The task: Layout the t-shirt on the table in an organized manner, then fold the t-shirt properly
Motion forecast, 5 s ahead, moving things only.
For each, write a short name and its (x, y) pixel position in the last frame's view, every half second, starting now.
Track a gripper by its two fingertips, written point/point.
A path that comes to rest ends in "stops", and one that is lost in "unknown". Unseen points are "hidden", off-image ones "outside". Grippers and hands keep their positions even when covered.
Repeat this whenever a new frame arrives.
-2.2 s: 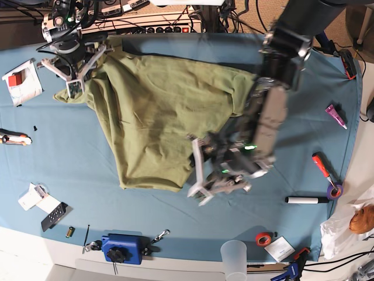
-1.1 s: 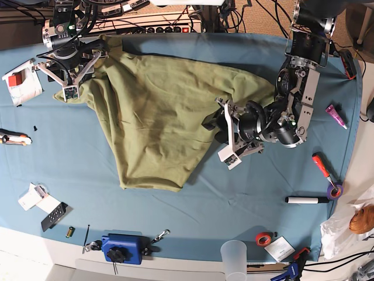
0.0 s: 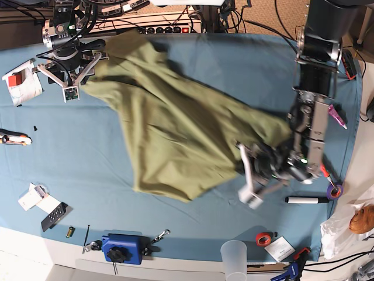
olive green t-shirt: (178, 123) (199, 131) (200, 129) (201, 129) (202, 129) (202, 129) (202, 129) (202, 129) (200, 128) (195, 126) (188, 122)
robot's left gripper: (241, 175)/(240, 175) (273, 186)/(259, 181) (289, 172)/(275, 165) (280, 148)/(266, 139) (279, 149)/(265, 141) (278, 146)/(264, 137) (278, 145)/(264, 136) (278, 145)/(264, 136) (277, 130)/(263, 121) (281, 130)/(267, 122) (304, 140)/(289, 134)
robot's right gripper: (83, 76)/(69, 78) (108, 72)/(93, 77) (118, 54)/(104, 59) (126, 46)/(115, 47) (138, 59)/(129, 60) (146, 46)/(138, 47) (150, 48)/(143, 49) (152, 50)/(145, 51) (143, 51)/(143, 52) (107, 53)/(107, 53) (90, 52)/(90, 52)

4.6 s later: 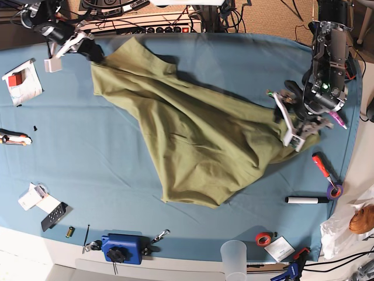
olive green t-shirt: (195, 126) (186, 121) (175, 115) (174, 115) (176, 113) (179, 106) (180, 99) (177, 98) (177, 98) (177, 98) (182, 101)
robot's left gripper: (294, 133)/(279, 126) (306, 137)/(291, 130) (294, 124)/(280, 117) (277, 112)/(276, 112) (300, 106)/(299, 106) (295, 74)/(294, 74) (317, 76)/(316, 76) (321, 81)/(311, 79) (298, 136)/(288, 130) (253, 148)/(242, 141) (227, 145)/(218, 138)
robot's right gripper: (103, 54)/(102, 54) (83, 54)/(83, 54) (66, 55)/(66, 55) (66, 55)/(66, 55) (66, 55)/(66, 55) (67, 54)/(66, 54) (51, 60)/(51, 60) (57, 65)/(49, 65) (32, 63)/(25, 62) (30, 77)/(23, 76) (64, 106)/(55, 108)

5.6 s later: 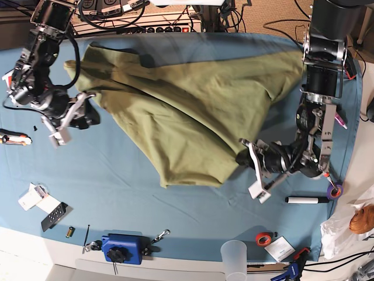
olive green t-shirt: (193, 108) (209, 115) (217, 115) (224, 114) (224, 114) (225, 114) (216, 118) (223, 110) (225, 106) stops
robot's left gripper: (239, 166)/(239, 165) (266, 169)/(265, 169) (277, 150)/(276, 149) (306, 150)/(295, 146) (362, 159)/(351, 157) (364, 156)/(352, 154) (363, 156)/(352, 154) (364, 158)/(353, 155) (367, 152)/(356, 150) outside outside
robot's right gripper: (101, 114)/(92, 119) (126, 98)/(116, 105) (131, 94)/(122, 102) (139, 117)/(126, 128) (160, 132)/(147, 141) (186, 134)/(179, 139) (161, 158)/(160, 158) (204, 108)/(203, 109) (223, 86)/(219, 98) (204, 144)/(194, 153) (203, 140)/(189, 149)

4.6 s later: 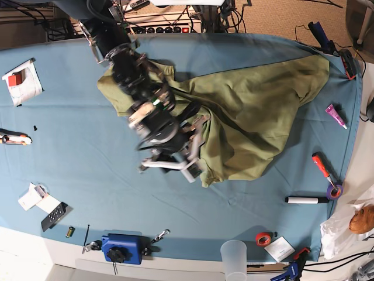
olive green t-shirt: (226, 108) (227, 108) (232, 103) (236, 100) stops
robot's right gripper: (194, 151)/(182, 160) (210, 134)/(197, 143) (246, 119)/(245, 120) (252, 100)/(248, 113) (233, 147)/(223, 157) (213, 133)/(203, 140) (188, 129)/(179, 136) (190, 117)/(186, 121) (189, 144)/(188, 145) (190, 131)/(181, 140) (172, 134)/(163, 140)

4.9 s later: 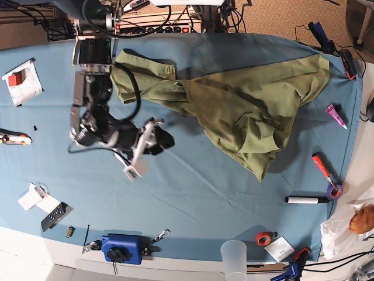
olive green t-shirt: (236, 101) (236, 101) (240, 102) (242, 102) (241, 105) (231, 113) (217, 121) (205, 124) stops
robot's left gripper: outside outside/(372, 118) outside/(372, 118) outside/(366, 115) (356, 106)/(347, 108) (353, 111)/(344, 111) (300, 143)/(289, 140) (283, 167)/(271, 163) (273, 175)/(263, 172) (266, 175)/(257, 173) (252, 162)/(243, 158)
robot's right gripper: (173, 138)/(163, 144) (186, 119)/(178, 126) (217, 107)/(210, 113) (224, 121)/(217, 128) (234, 112)/(233, 113) (194, 154)/(193, 154) (140, 162)/(138, 163) (105, 181)/(104, 181) (117, 190)/(115, 191) stops

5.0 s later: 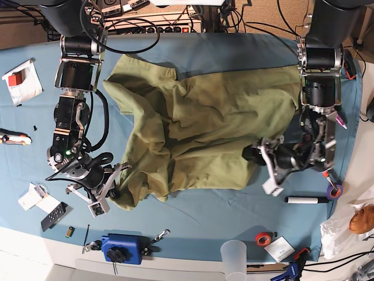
olive green t-shirt: (203, 124) (203, 125) (212, 139) (212, 139) (212, 139) (212, 139) (212, 139) (212, 139) (214, 140) (213, 141) (212, 142)
robot's left gripper: (252, 162)/(243, 158) (252, 168)/(251, 167) (270, 192)/(269, 192) (279, 189)/(267, 187) (274, 203)/(263, 201) (298, 174)/(288, 172) (344, 153)/(333, 150) (370, 139)/(359, 138) (370, 139)/(359, 138) (364, 129)/(353, 127) (327, 105)/(317, 100)
robot's right gripper: (118, 189)/(117, 189) (118, 187)/(117, 187) (119, 187)/(117, 188) (117, 198)/(115, 198) (125, 198)/(113, 202) (116, 155)/(106, 159) (106, 106)/(97, 109) (117, 87)/(108, 89) (142, 97)/(132, 99) (119, 117)/(118, 117) (116, 117)/(115, 117)

